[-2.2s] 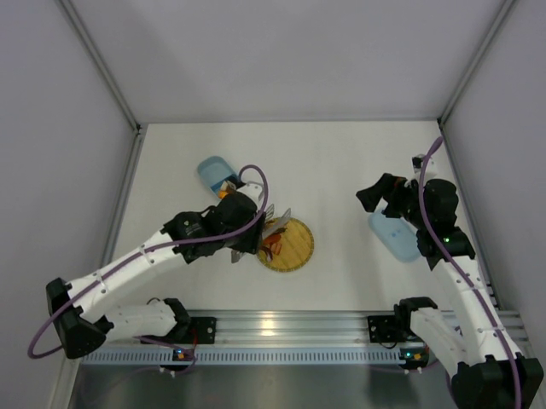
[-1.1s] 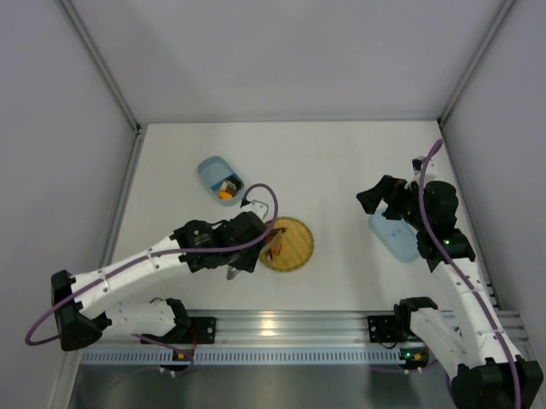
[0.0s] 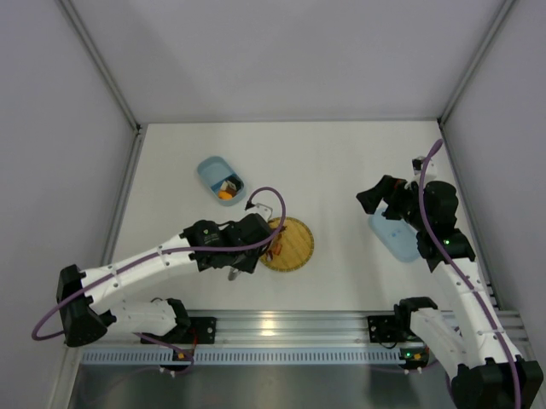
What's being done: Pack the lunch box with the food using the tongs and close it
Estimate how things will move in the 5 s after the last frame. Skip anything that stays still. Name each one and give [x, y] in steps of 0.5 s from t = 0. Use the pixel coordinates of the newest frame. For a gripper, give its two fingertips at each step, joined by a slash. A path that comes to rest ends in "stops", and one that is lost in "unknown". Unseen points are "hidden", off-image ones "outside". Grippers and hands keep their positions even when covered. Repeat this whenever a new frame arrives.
metal tongs: [253, 253] [253, 253] [254, 247] [231, 210] [213, 182] [212, 178] [214, 177] [233, 186] [264, 210] [260, 232] [257, 240]
red sausage piece: [273, 236] hidden [278, 216] hidden hidden hidden hidden hidden [206, 174] stops
robot's left gripper: [242, 258]/[253, 263] [244, 257]/[252, 261] [247, 258]/[255, 262] [230, 215]/[238, 215] [214, 193]/[221, 191] [210, 189]/[218, 187] [210, 189]/[221, 186] [222, 188]/[233, 186] [254, 228]/[268, 233] [247, 241]/[261, 246] [244, 244]/[258, 250]

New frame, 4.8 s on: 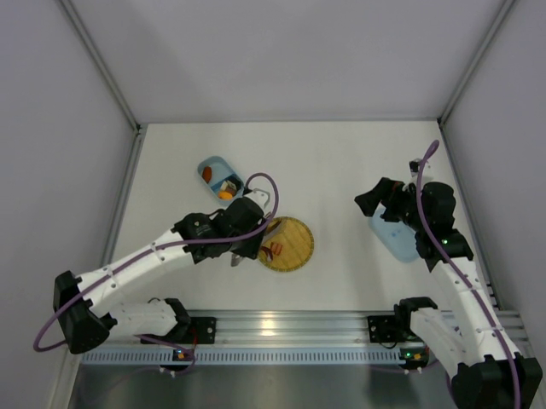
metal tongs: [257, 239] [257, 242] [258, 244] [258, 243] [258, 240] [254, 228] [237, 207] [220, 185] [212, 174] [223, 174] [254, 189]
robot's left gripper: [245, 243]/[258, 248] [246, 246]/[259, 251] [248, 246]/[261, 251] [249, 246]/[258, 250] [250, 246]/[258, 249] [247, 234]/[254, 237] [213, 195]/[221, 194] [210, 187]/[217, 185] [208, 184]/[216, 182] [208, 184]/[221, 180] [250, 196]/[264, 198]

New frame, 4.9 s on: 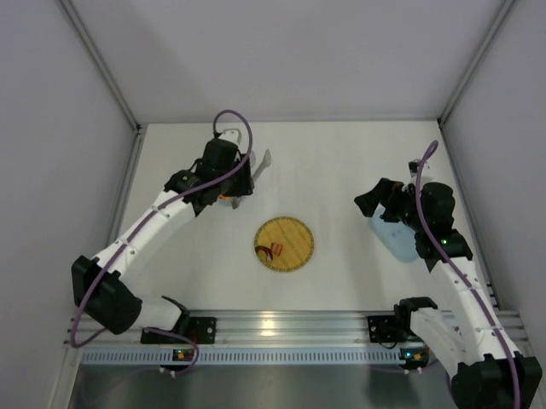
metal tongs: [249, 176] [267, 224] [256, 249] [251, 260] [249, 264] [248, 268] [247, 268] [246, 267] [234, 243] [222, 219] [217, 185]
robot's left gripper: [238, 186]/[252, 185] [254, 232]/[268, 237] [242, 259]/[256, 265] [240, 264]/[254, 270] [238, 268]/[251, 274] [237, 271]/[250, 278] [238, 272]/[250, 278] [239, 272]/[247, 276] [240, 266]/[248, 270] [226, 231]/[234, 233] [209, 191]/[217, 190]

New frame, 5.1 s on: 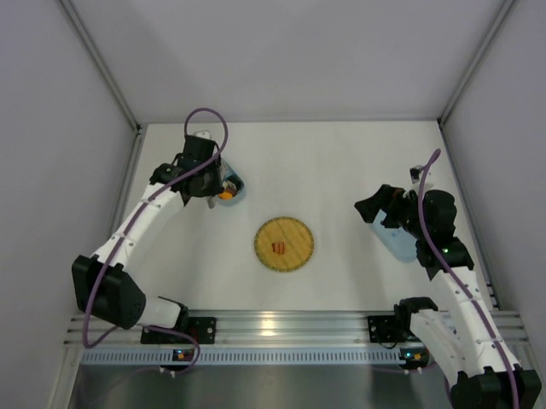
metal tongs: [217, 177] [217, 174] [213, 172] [214, 171] [227, 172] [260, 217] [262, 253] [263, 262] [264, 266] stops
robot's left gripper: [212, 190]/[220, 189] [215, 186]/[223, 184] [210, 183]/[219, 180] [206, 184]/[219, 180] [212, 184]/[224, 180] [248, 220]/[262, 223] [249, 259]/[264, 263] [249, 266]/[264, 270] [251, 269]/[265, 273] stops

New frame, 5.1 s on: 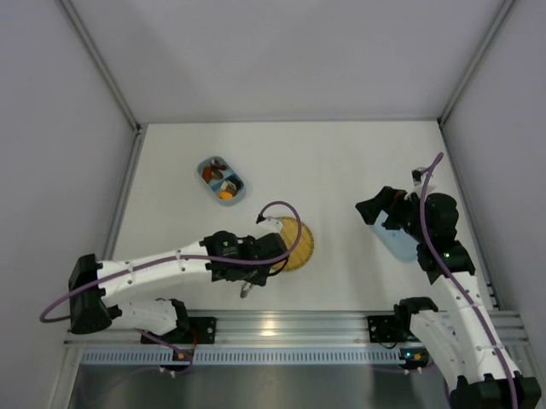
metal tongs: [264, 270] [262, 264] [263, 263] [265, 265] [267, 266] [266, 263] [257, 245] [229, 205] [214, 181] [215, 177] [214, 174]
robot's left gripper: [252, 271]/[262, 275] [252, 263]/[261, 267] [248, 262]/[263, 268] [252, 264]/[266, 271] [255, 266]/[267, 272] [256, 265]/[266, 269] [251, 252]/[261, 256] [216, 206]/[227, 206] [207, 191]/[216, 190] [208, 187]/[218, 185] [206, 187]/[219, 184]

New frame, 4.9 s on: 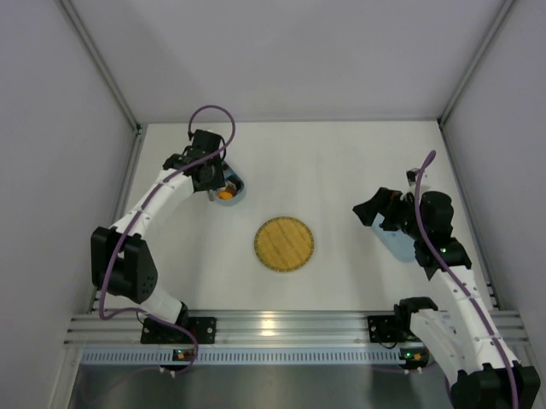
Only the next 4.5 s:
metal tongs: [214, 175] [215, 171] [224, 159] [265, 159] [277, 166] [284, 169] stops
robot's left gripper: [207, 187]/[218, 184] [205, 185]/[220, 183] [221, 169]/[235, 167] [257, 170]/[271, 170] [270, 173]/[284, 173] [273, 179]/[291, 178] [274, 176]/[296, 176] [274, 172]/[297, 171] [270, 160]/[294, 160] [267, 154]/[292, 153]
robot's right gripper: [355, 207]/[379, 209] [355, 207]/[379, 209] [354, 207]/[379, 210] [354, 208]/[378, 211] [363, 198]/[390, 204] [381, 205]/[410, 216] [406, 216]/[430, 237] [409, 233]/[429, 256] [408, 244]/[420, 260] [412, 250]/[415, 254]

